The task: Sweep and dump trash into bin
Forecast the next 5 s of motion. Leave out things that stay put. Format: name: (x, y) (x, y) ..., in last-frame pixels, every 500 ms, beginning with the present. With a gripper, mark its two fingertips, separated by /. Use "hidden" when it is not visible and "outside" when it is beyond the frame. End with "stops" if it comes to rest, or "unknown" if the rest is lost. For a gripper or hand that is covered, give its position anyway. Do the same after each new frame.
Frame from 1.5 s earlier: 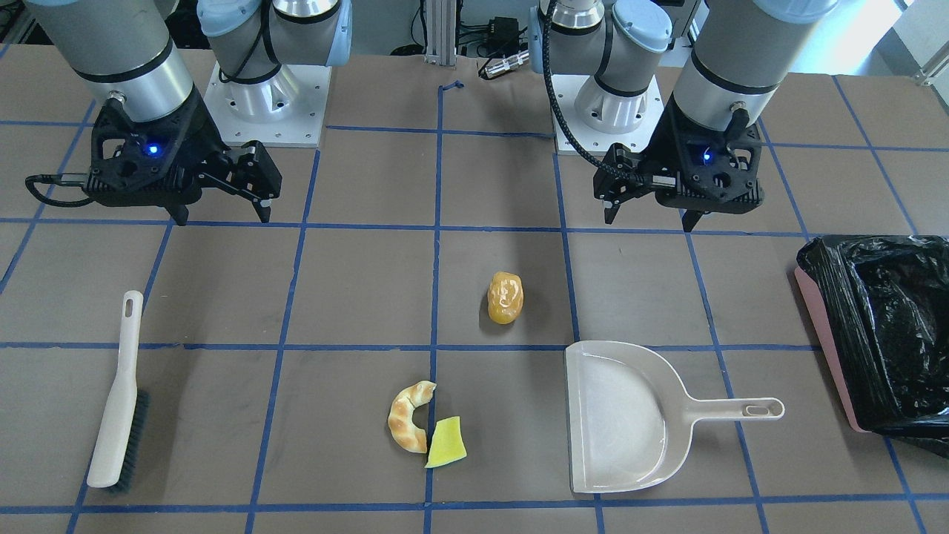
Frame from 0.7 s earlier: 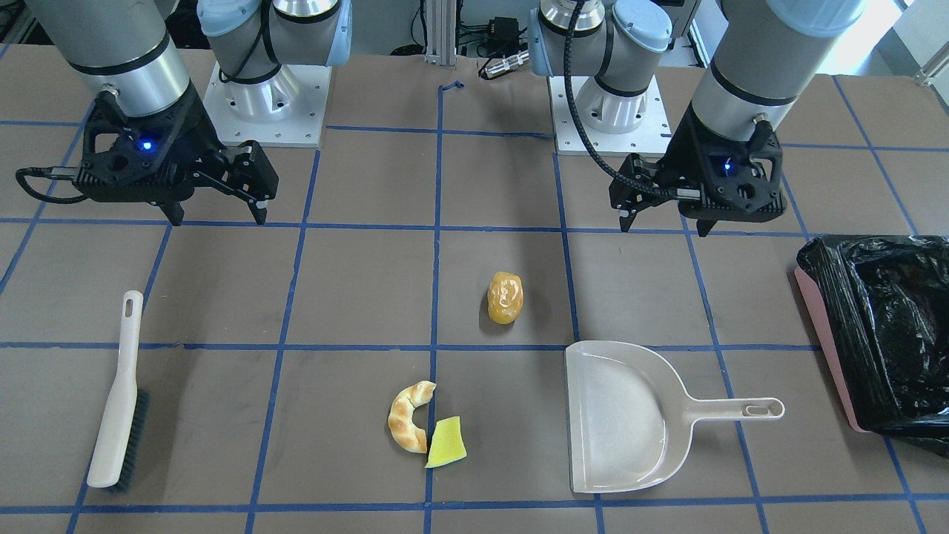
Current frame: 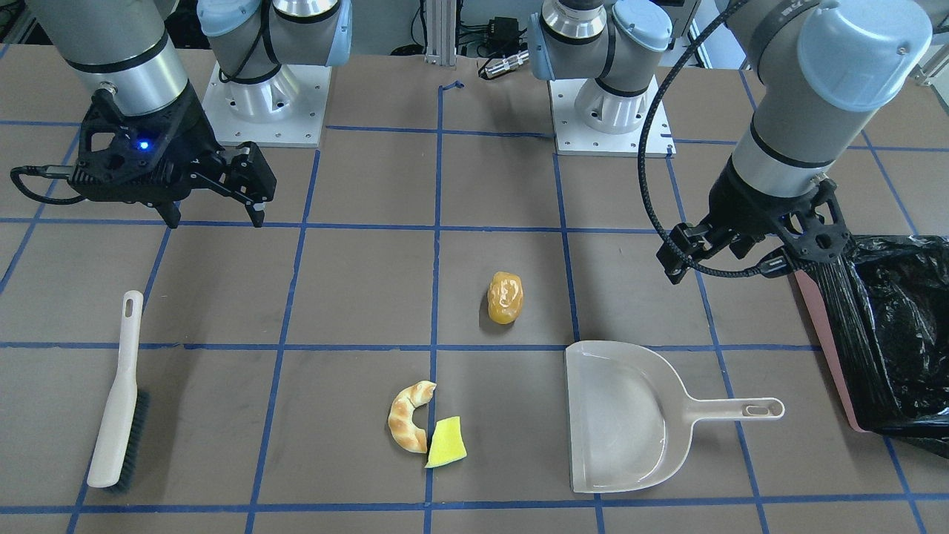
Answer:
beige dustpan: (642, 415) (642, 415) (642, 415) (642, 415) (642, 415) (642, 415) (642, 415) (641, 415) (628, 417) (611, 419) (593, 421)
robot's left gripper: (731, 257)/(672, 280) (745, 300)/(705, 342) (744, 347)/(732, 406) (744, 377)/(753, 436) (743, 389)/(756, 443) (738, 395)/(755, 451) (718, 380)/(731, 433) (715, 379)/(725, 423) (720, 398)/(725, 419) (714, 407)/(719, 428) (681, 407)/(685, 428)
robot's right gripper: (258, 223)/(181, 223) (260, 222)/(183, 222) (263, 220)/(188, 221) (238, 222)/(161, 224) (168, 234)/(94, 239) (152, 301)/(81, 304) (144, 324)/(74, 329) (146, 327)/(82, 333) (165, 321)/(105, 324) (160, 327)/(106, 329) (155, 331)/(105, 331)

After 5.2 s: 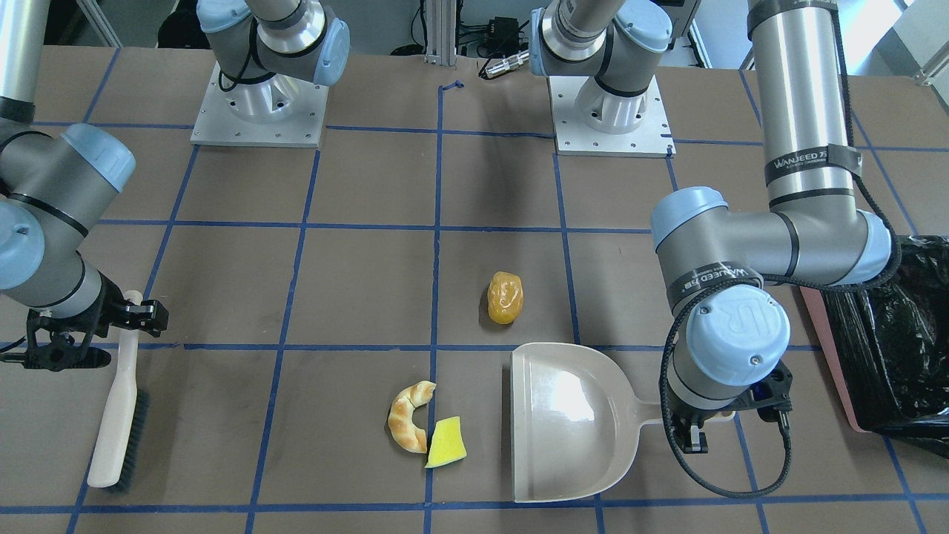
white hand brush: (117, 400) (117, 400) (117, 400) (116, 400) (115, 400) (130, 403) (159, 407) (248, 403) (319, 401) (355, 402) (391, 403)
beige dustpan: (587, 421) (575, 436) (563, 449) (548, 436) (542, 431) stops
robot's left gripper: (671, 402)/(675, 424) (660, 398)/(665, 420) (649, 420)/(656, 442) (627, 411)/(631, 433) (619, 403)/(622, 425) stops
robot's right gripper: (155, 330)/(107, 331) (148, 330)/(119, 330) (144, 330)/(125, 330) (144, 331)/(124, 331) (141, 332)/(123, 332) (134, 332)/(116, 332) (174, 335)/(156, 334) (296, 327)/(279, 326) (348, 334)/(331, 333) (383, 344)/(367, 342) (412, 341)/(397, 339)

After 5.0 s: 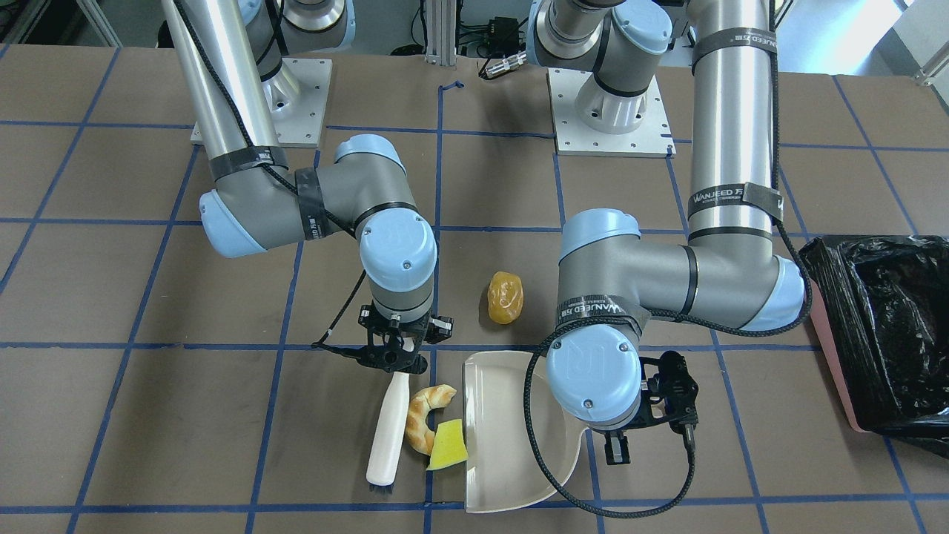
white hand brush: (393, 403) (425, 399) (443, 393) (431, 382) (390, 368) (371, 356) (364, 342) (390, 319) (415, 302) (441, 284) (456, 280)
beige dustpan: (538, 430) (521, 432) (503, 431) (479, 423) (486, 424) (529, 414) (582, 398) (606, 366) (599, 338) (592, 309) (583, 303)
curved croissant: (426, 417) (458, 419) (480, 420) (480, 414) (487, 418) (526, 406) (575, 389) (598, 358) (592, 330) (586, 303) (576, 298)
yellow sponge piece: (448, 445) (474, 453) (492, 457) (489, 453) (497, 456) (539, 445) (592, 428) (619, 393) (612, 362) (605, 332) (596, 326)
robot's left gripper: (613, 404)/(617, 426) (599, 407)/(602, 429) (584, 412)/(586, 433) (567, 413)/(567, 434) (572, 418)/(572, 440) (605, 420)/(607, 442) (671, 383)/(674, 405) (703, 341)/(707, 362) (681, 304)/(684, 322) (669, 276)/(673, 294) (657, 277)/(661, 294)
robot's right gripper: (414, 341)/(399, 338) (450, 336)/(435, 333) (473, 327)/(459, 325) (450, 312)/(435, 310) (406, 291)/(390, 289) (375, 284)/(359, 282) (385, 268)/(369, 266) (419, 241)/(403, 239) (440, 225)/(425, 223) (464, 217)/(449, 214) (477, 216)/(462, 212)

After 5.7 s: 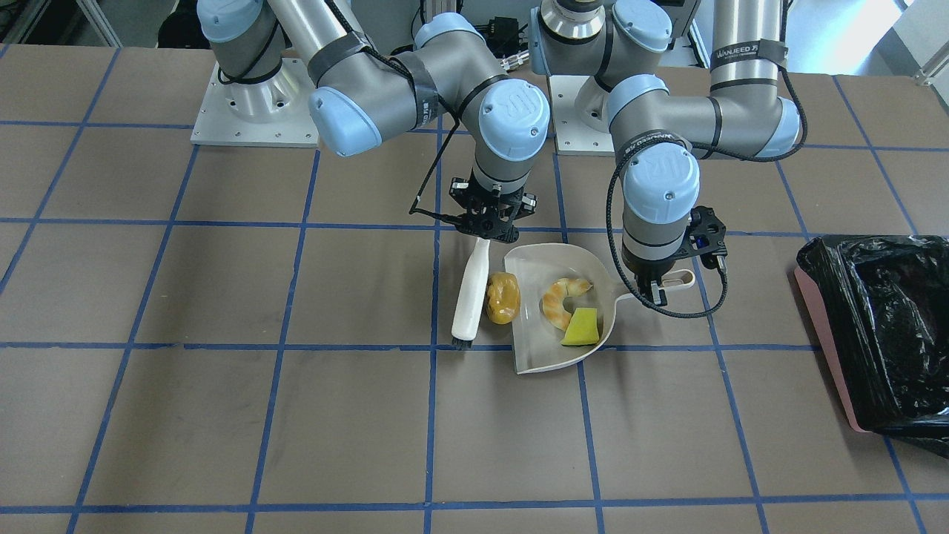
white hand brush: (473, 280) (484, 277) (494, 274) (489, 265) (451, 268) (384, 303) (317, 339) (249, 358) (181, 374) (113, 390) (103, 391)
beige dustpan: (571, 304) (550, 306) (528, 308) (520, 310) (546, 311) (607, 311) (669, 311) (732, 298) (796, 283) (861, 267) (900, 270)
curved croissant: (562, 301) (547, 303) (531, 305) (521, 307) (539, 309) (597, 307) (656, 304) (717, 292) (779, 277) (842, 263) hidden
yellow sponge piece: (581, 328) (558, 333) (534, 338) (525, 343) (553, 346) (617, 347) (681, 348) (746, 335) (812, 320) (877, 305) hidden
golden toy potato: (503, 298) (517, 302) (532, 306) (542, 310) (569, 311) (631, 308) (694, 306) (759, 293) (824, 278) (890, 263) hidden
robot's left gripper: (640, 280)/(644, 296) (626, 283)/(630, 299) (604, 293)/(605, 310) (590, 304)/(590, 321) (616, 309)/(616, 327) (678, 308)/(680, 327) (759, 297)/(765, 317) (830, 289)/(837, 309) (896, 268)/(902, 287) outside outside
robot's right gripper: (493, 217)/(479, 213) (523, 224)/(509, 221) (529, 217)/(515, 215) (499, 204)/(485, 201) (477, 181)/(462, 178) (431, 196)/(415, 193) (354, 245)/(336, 244) (223, 286)/(204, 286) (144, 313)/(124, 312) (124, 324)/(106, 323) (139, 320)/(121, 319)

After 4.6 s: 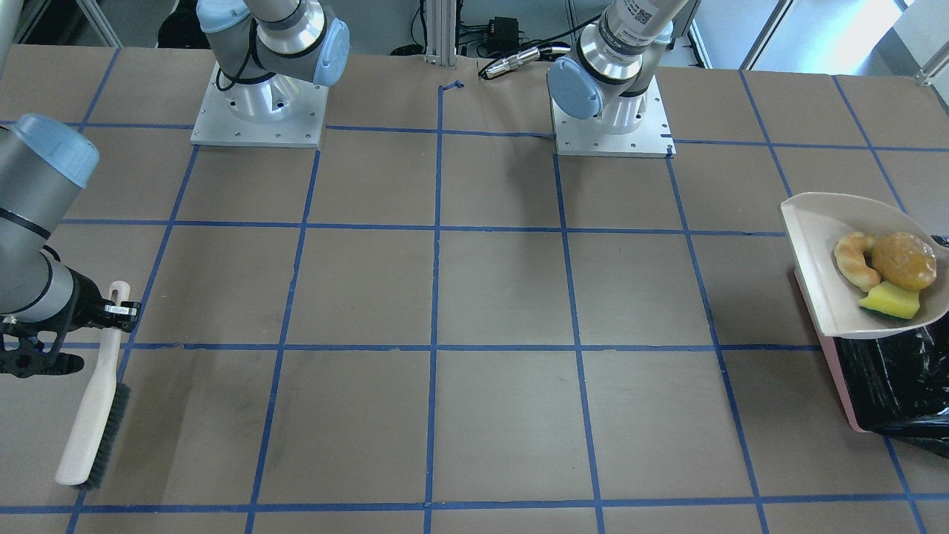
beige dustpan: (875, 264) (907, 272) (939, 280) (945, 276) stops
curved croissant: (856, 260) hidden hidden hidden hidden hidden hidden hidden (870, 307) stops
golden toy potato: (904, 260) hidden hidden hidden hidden hidden (935, 294) (908, 322) (885, 346) stops
robot's right gripper: (128, 324)/(110, 323) (139, 319)/(122, 318) (139, 319)/(121, 319) (138, 319)/(121, 319) (139, 322)/(122, 321) (141, 324)/(117, 323) (144, 326)/(109, 324) (148, 329)/(88, 325) (142, 329)/(79, 325) (119, 323)/(51, 317) (134, 293)/(61, 287)

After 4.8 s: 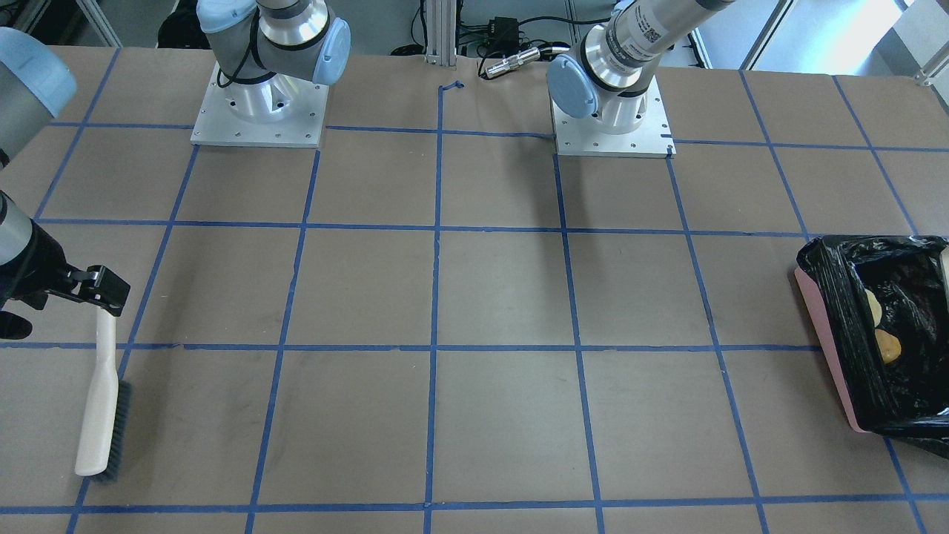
yellow sponge piece: hidden hidden hidden hidden hidden hidden hidden hidden (945, 306) (937, 298) (929, 290)
robot's right gripper: (116, 311)/(45, 304) (167, 263)/(93, 257) (213, 233)/(139, 229) (254, 225)/(182, 225) (283, 222)/(213, 227) (287, 225)/(218, 230) (249, 229)/(175, 226) (237, 236)/(160, 233) (237, 234)/(158, 231) (225, 220)/(141, 217) (227, 208)/(143, 206)

